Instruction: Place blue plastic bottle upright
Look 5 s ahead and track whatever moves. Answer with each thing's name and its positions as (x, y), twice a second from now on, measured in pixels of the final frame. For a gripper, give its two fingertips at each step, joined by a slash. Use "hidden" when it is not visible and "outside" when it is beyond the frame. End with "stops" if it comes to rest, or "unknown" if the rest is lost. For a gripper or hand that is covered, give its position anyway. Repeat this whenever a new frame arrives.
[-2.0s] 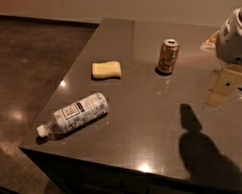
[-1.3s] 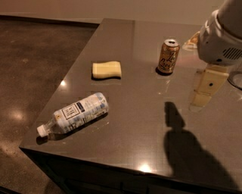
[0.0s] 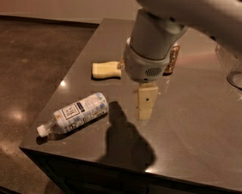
clear plastic bottle with blue label: (76, 115) (76, 115) (76, 115) (76, 115) (76, 115) (76, 115) (78, 113) (81, 106) (87, 90) (94, 76) (102, 69)
robot gripper: (143, 122)/(118, 66) (127, 128)/(103, 74) (110, 135)/(88, 81) (97, 139)/(77, 88) (91, 141)/(72, 93) (85, 141)/(69, 100) (83, 133)/(73, 102) (85, 120)/(78, 96) (90, 103)/(86, 80) (95, 89)/(93, 67) (99, 80)/(101, 61)

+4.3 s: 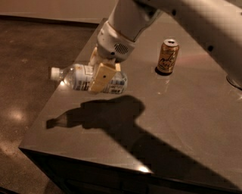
clear plastic bottle with blue label: (91, 79) (99, 71) (107, 63) (116, 58) (127, 57) (134, 59) (140, 62) (145, 64) (147, 64) (147, 65) (147, 67)
robot gripper: (93, 92)/(90, 69) (98, 83)/(98, 63) (102, 74)/(106, 57) (109, 67)/(115, 53) (118, 66)/(126, 53) (124, 68)/(133, 55) (131, 69)/(140, 58) (135, 71)/(145, 60) (137, 70)/(147, 59) (138, 72)/(148, 60) (137, 73)/(148, 62)

